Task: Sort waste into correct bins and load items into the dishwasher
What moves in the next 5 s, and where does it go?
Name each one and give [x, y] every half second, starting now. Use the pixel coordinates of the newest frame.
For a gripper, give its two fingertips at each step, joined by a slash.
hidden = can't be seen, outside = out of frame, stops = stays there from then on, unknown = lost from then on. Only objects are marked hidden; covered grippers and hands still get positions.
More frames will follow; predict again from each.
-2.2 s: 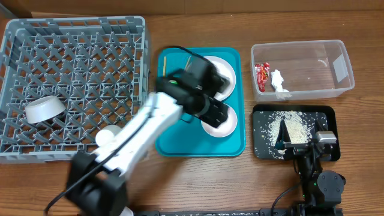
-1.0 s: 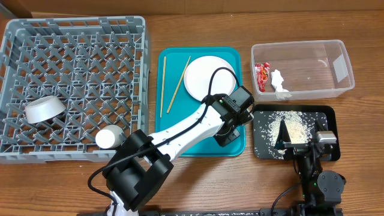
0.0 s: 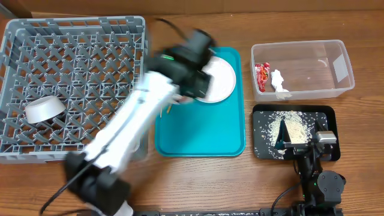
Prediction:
pink bowl: [179, 88] [123, 75] [68, 63] [43, 63] [47, 58] [66, 60] [81, 64] [73, 71] [71, 77] stops
robot's left gripper: [196, 89]/[197, 89] [88, 48]/[88, 48] [56, 53]/[56, 53] [38, 63]/[38, 63] [45, 56]/[45, 56] [72, 51]/[72, 51] [76, 59]/[76, 58] [65, 69]/[61, 60] [34, 58]/[37, 41] [52, 59]/[67, 43] [178, 71]/[206, 82]

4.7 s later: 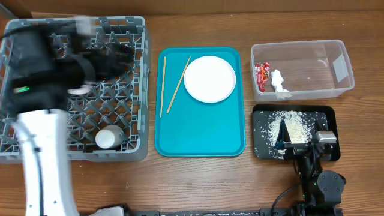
white round plate: [209, 79] [209, 79] [205, 83] [196, 91] [192, 88] [149, 66] [93, 59] [102, 62] [105, 64] [104, 69] [89, 81]
wooden chopstick: [179, 85] [179, 85] [175, 85] [168, 87] [172, 88] stops
robot's left gripper: [116, 60]/[143, 56] [198, 81]/[219, 91] [209, 100]/[218, 109] [213, 109]/[213, 110] [220, 95]/[220, 95] [159, 56]/[159, 56] [95, 47]/[95, 47] [102, 58]/[102, 58] [106, 63]/[106, 63] [102, 62]/[103, 62] [88, 64]/[100, 58]

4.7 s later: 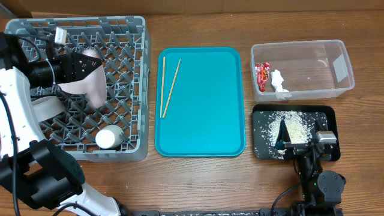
white round plate: [94, 78] [86, 84] [78, 89] stops
wooden chopstick: [172, 88] [172, 88] [172, 88] [173, 89] [176, 91] [167, 78] [135, 75] [129, 78] hidden hidden hidden
robot's left gripper: [92, 64]/[101, 61] [99, 60]/[119, 60] [155, 76]/[179, 79] [170, 92]/[180, 93] [170, 94]/[181, 95] [174, 90]/[174, 90] [119, 71]/[119, 71] [130, 77]/[130, 77] [130, 85]/[142, 83] [156, 76]/[171, 76] [160, 91]/[173, 91]

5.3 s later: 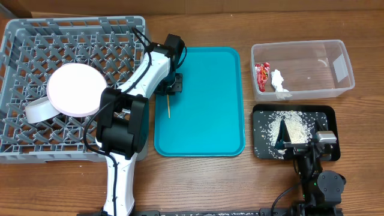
wooden chopstick: [167, 88] [165, 83] [135, 77] hidden hidden hidden hidden hidden hidden hidden hidden
robot's left gripper: [167, 93]/[169, 94] [166, 89]/[166, 89] [134, 77]/[134, 77] [125, 82]/[143, 81] [105, 92]/[147, 94] [94, 109]/[138, 111] [81, 78]/[127, 79] [100, 119]/[136, 122] [114, 126]/[146, 129] [111, 127]/[142, 127] [109, 127]/[140, 127]

